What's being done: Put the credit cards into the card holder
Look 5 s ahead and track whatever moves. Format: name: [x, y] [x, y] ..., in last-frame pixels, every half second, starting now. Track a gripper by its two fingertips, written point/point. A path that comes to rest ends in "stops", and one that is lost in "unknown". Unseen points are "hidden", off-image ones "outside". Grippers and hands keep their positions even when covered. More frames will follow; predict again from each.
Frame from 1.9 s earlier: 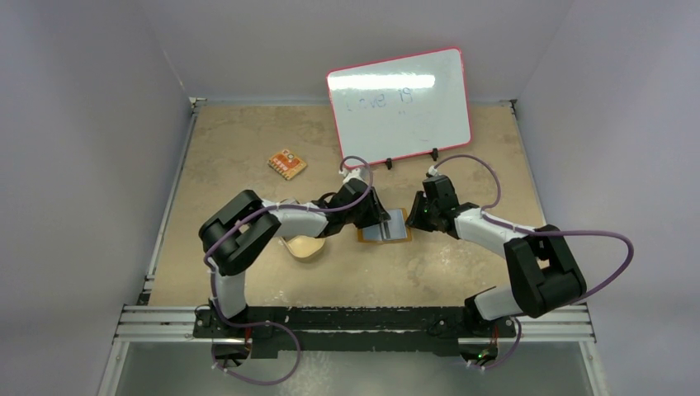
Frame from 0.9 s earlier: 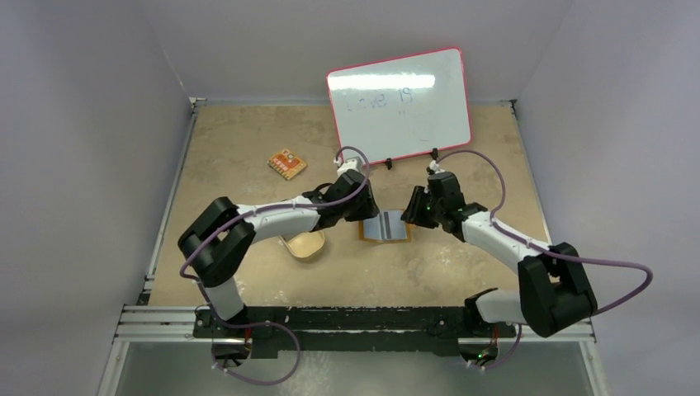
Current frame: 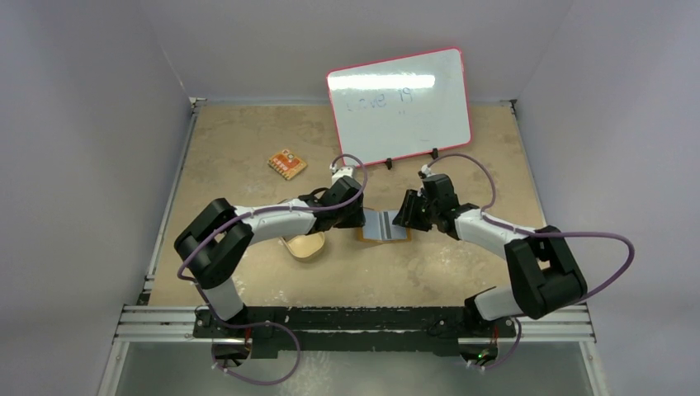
robot's left gripper: [352, 220]/[364, 219] [357, 222]/[361, 222] [359, 222]/[362, 222] [359, 223]/[362, 223] [359, 223]/[362, 223] [358, 224]/[362, 224] [358, 224]/[362, 224] [360, 224]/[364, 224] [364, 224]/[365, 224] [368, 224]/[369, 223] [369, 224]/[370, 224]
robot's right gripper: [394, 221]/[403, 223] [392, 221]/[401, 223] [389, 220]/[398, 222] [385, 217]/[395, 219] [387, 217]/[393, 218] [386, 218]/[391, 219] [385, 219]/[390, 219] [386, 218]/[390, 219] [398, 217]/[404, 218] [387, 207]/[398, 208] [373, 224]/[386, 224]

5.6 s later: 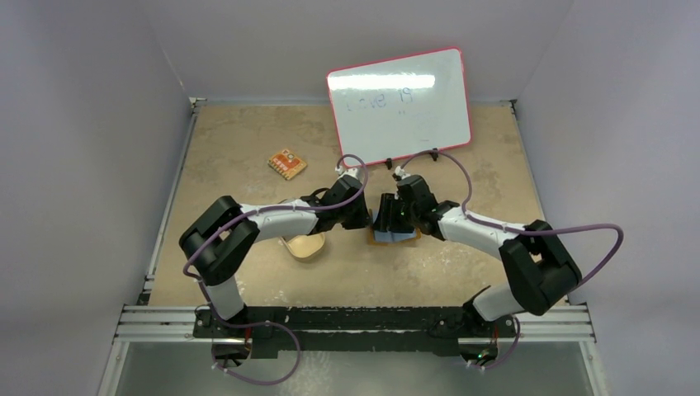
robot's left gripper: [371, 223]/[372, 223] [371, 223]/[373, 222] [370, 224]/[371, 223] [369, 223]/[370, 223] [369, 224]/[370, 223] [353, 211]/[361, 210] [296, 207]/[318, 213] [284, 209]/[305, 219] stops
robot's right gripper: [374, 227]/[388, 227] [382, 225]/[390, 225] [391, 225]/[399, 226] [402, 229]/[412, 229] [403, 220]/[415, 221] [385, 220]/[397, 220] [385, 221]/[401, 222] stops

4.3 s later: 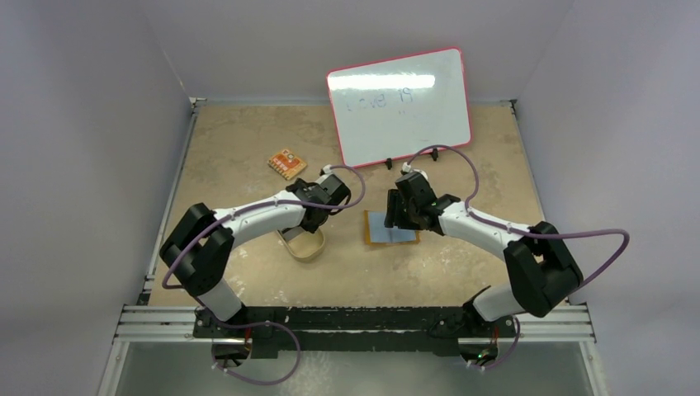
grey card with black stripe: [293, 229] [293, 229] [293, 229] [293, 229] [293, 229] [293, 229] [293, 227] [306, 220] [330, 208] [379, 218] [379, 224]
robot's left gripper: [283, 208]/[301, 220] [285, 209]/[299, 219] [283, 211]/[301, 224] [285, 212]/[299, 222] [285, 211]/[298, 221] [287, 212]/[297, 220] [290, 214]/[295, 218] [300, 221]/[301, 222] [329, 205]/[330, 205] [377, 215]/[378, 215] [369, 219]/[370, 218]
robot's right gripper: [387, 222]/[403, 223] [387, 222]/[404, 224] [387, 222]/[404, 224] [387, 221]/[403, 222] [387, 221]/[403, 222] [387, 221]/[403, 222] [387, 221]/[403, 222] [384, 222]/[401, 223] [400, 210]/[417, 212] [403, 221]/[418, 224] [401, 222]/[415, 225]

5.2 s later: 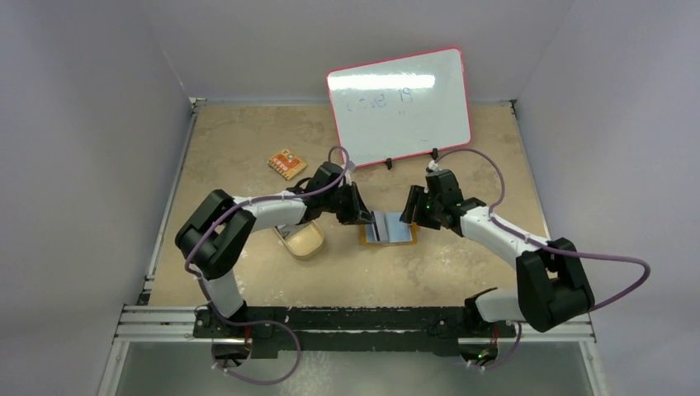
robot's right gripper: [401, 218]/[417, 222] [402, 223]/[419, 226] [402, 223]/[417, 226] [402, 221]/[416, 224] [402, 221]/[416, 223] [403, 223]/[414, 226] [399, 234]/[407, 237] [399, 219]/[413, 222] stops

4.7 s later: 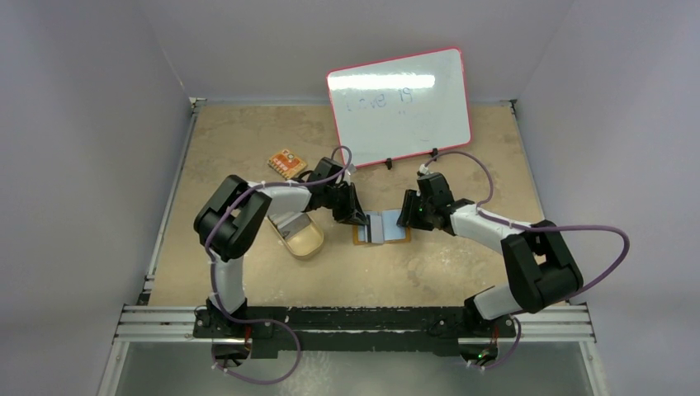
robot's left gripper: [368, 223]/[369, 223] [370, 223]/[371, 222] [372, 221]/[373, 221] [369, 219]/[369, 219] [371, 219]/[372, 219] [368, 216]/[373, 214] [364, 216]/[374, 212] [366, 221]/[377, 218] [372, 222]/[383, 218] stops

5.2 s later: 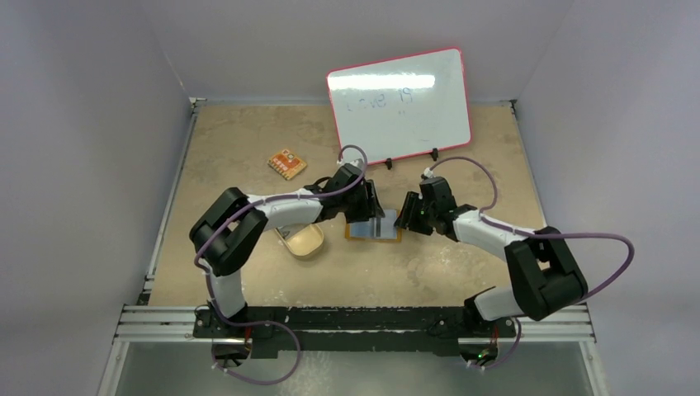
robot's left gripper: [369, 218]/[384, 215] [320, 197]/[338, 200] [286, 199]/[304, 210] [279, 205]/[299, 219] [280, 207]/[297, 219] [282, 209]/[291, 216] [285, 210]/[288, 213] [285, 210]/[296, 217] [279, 207]/[294, 218] [280, 208]/[289, 214] [283, 209]/[288, 213]
robot's right gripper: [396, 224]/[408, 227] [396, 214]/[409, 217] [381, 215]/[394, 218] stops

